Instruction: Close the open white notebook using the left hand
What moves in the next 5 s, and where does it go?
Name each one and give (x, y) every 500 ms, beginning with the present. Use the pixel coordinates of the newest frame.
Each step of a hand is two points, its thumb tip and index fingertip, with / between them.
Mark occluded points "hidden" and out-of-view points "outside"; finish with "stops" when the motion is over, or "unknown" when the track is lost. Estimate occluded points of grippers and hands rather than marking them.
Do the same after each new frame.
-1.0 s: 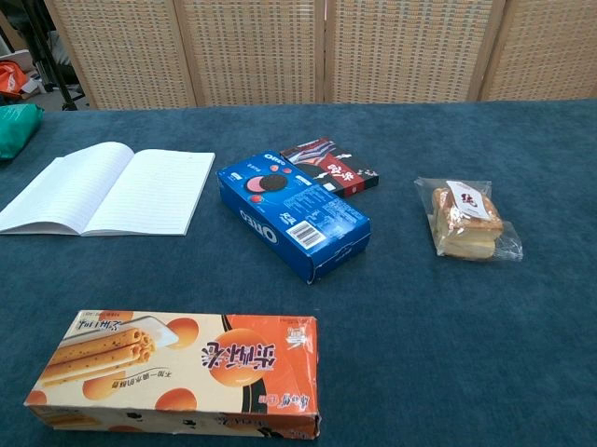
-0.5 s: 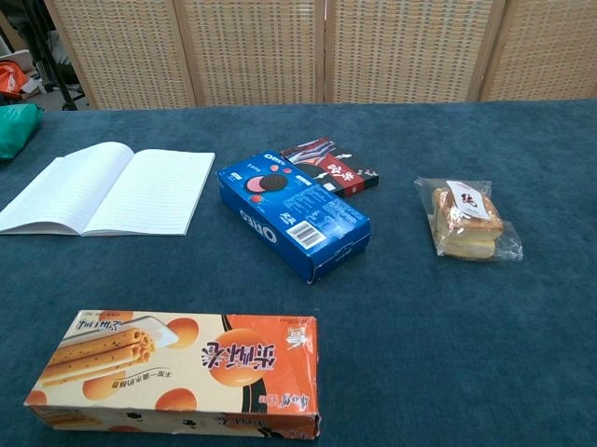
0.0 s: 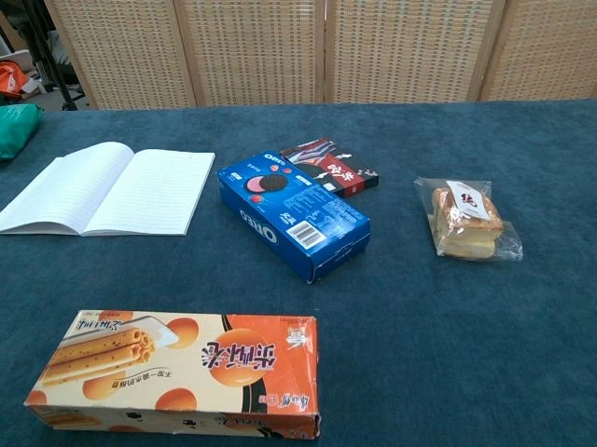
white notebook with yellow cover: (108, 191) (108, 191) (108, 191) (108, 191) (108, 191) (108, 191) (110, 189) (115, 183) (116, 173) (127, 165) (154, 177)
left robot hand: outside outside outside outside (1, 238)/(40, 158) (5, 239)/(48, 163) (13, 232)/(55, 162) (22, 215)/(62, 157) (28, 194)/(70, 139) (44, 154)/(82, 84) (48, 166)/(82, 69)

